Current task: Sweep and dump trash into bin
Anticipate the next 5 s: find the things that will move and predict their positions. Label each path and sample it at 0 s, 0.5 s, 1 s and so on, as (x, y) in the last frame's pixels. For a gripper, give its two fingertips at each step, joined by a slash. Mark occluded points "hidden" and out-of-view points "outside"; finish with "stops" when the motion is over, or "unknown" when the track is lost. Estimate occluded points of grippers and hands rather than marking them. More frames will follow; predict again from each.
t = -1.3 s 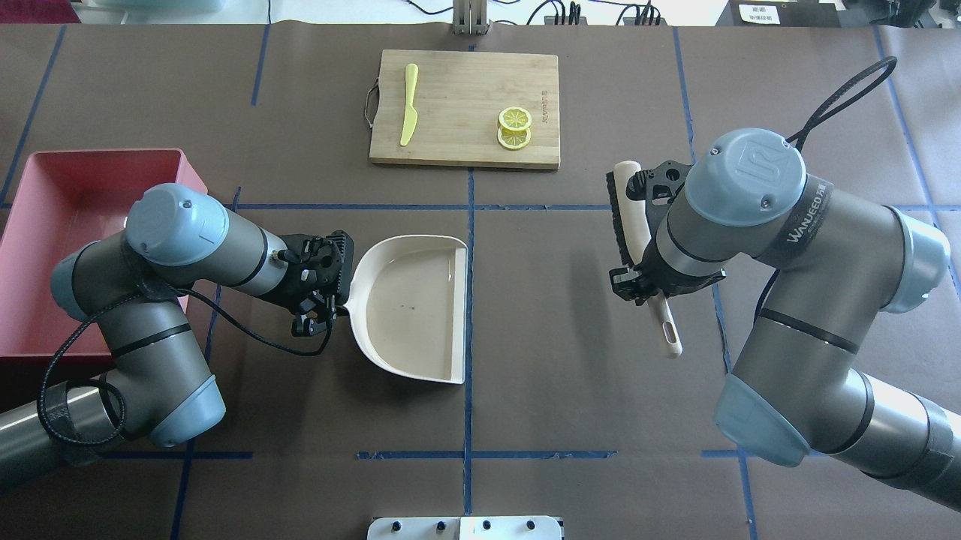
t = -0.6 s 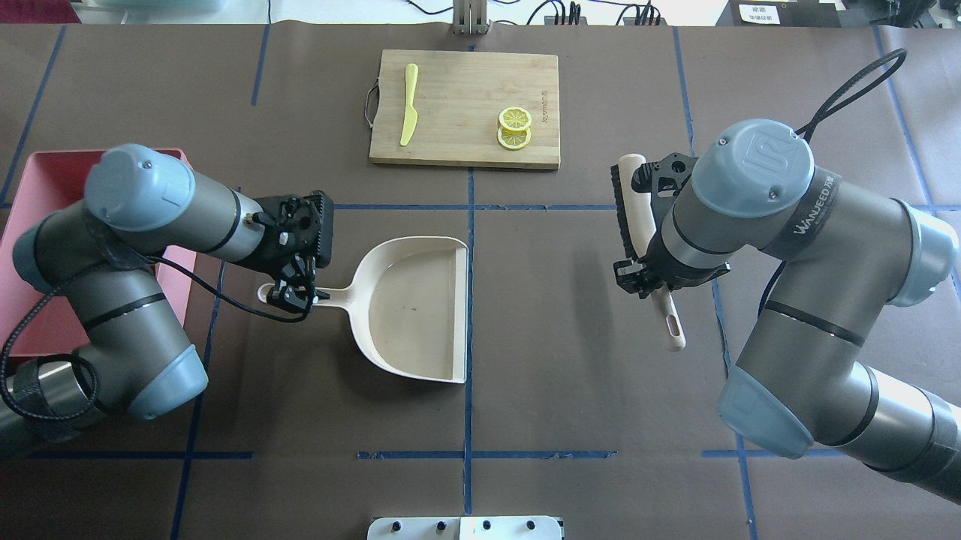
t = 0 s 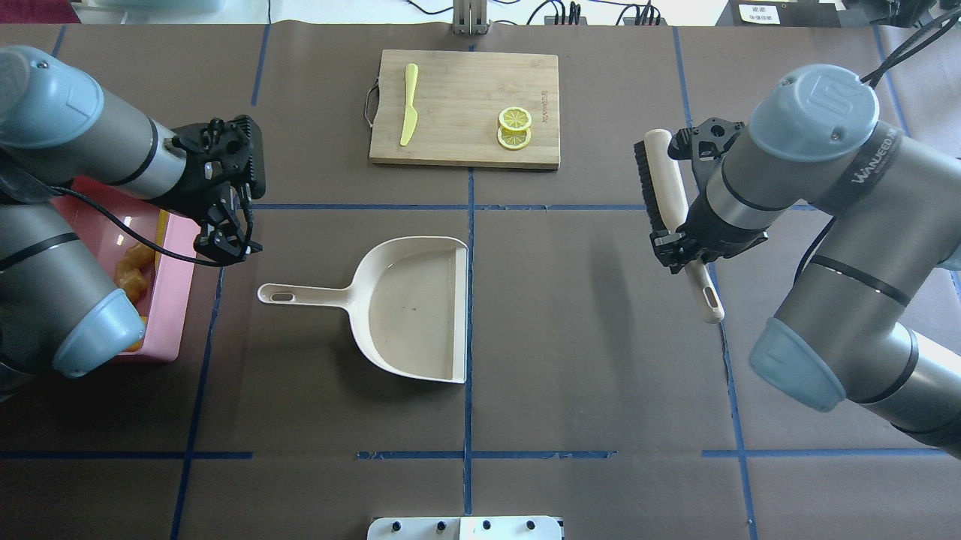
beige hand brush with black bristles: (677, 218) (733, 205) (794, 200) (833, 206) (877, 239) (912, 281) (909, 294) (906, 307) (904, 315) stops
robot's left gripper: (249, 189)/(254, 248) (123, 164)/(142, 219) outside outside outside outside outside outside outside stops
robot's right gripper: (672, 269)/(689, 266) (731, 258)/(748, 255) (793, 253)/(810, 249) (830, 256)/(847, 252) (878, 290)/(896, 286) (913, 334)/(930, 333) (906, 348)/(922, 348) (895, 358)/(917, 357) (879, 340)/(934, 338) outside outside

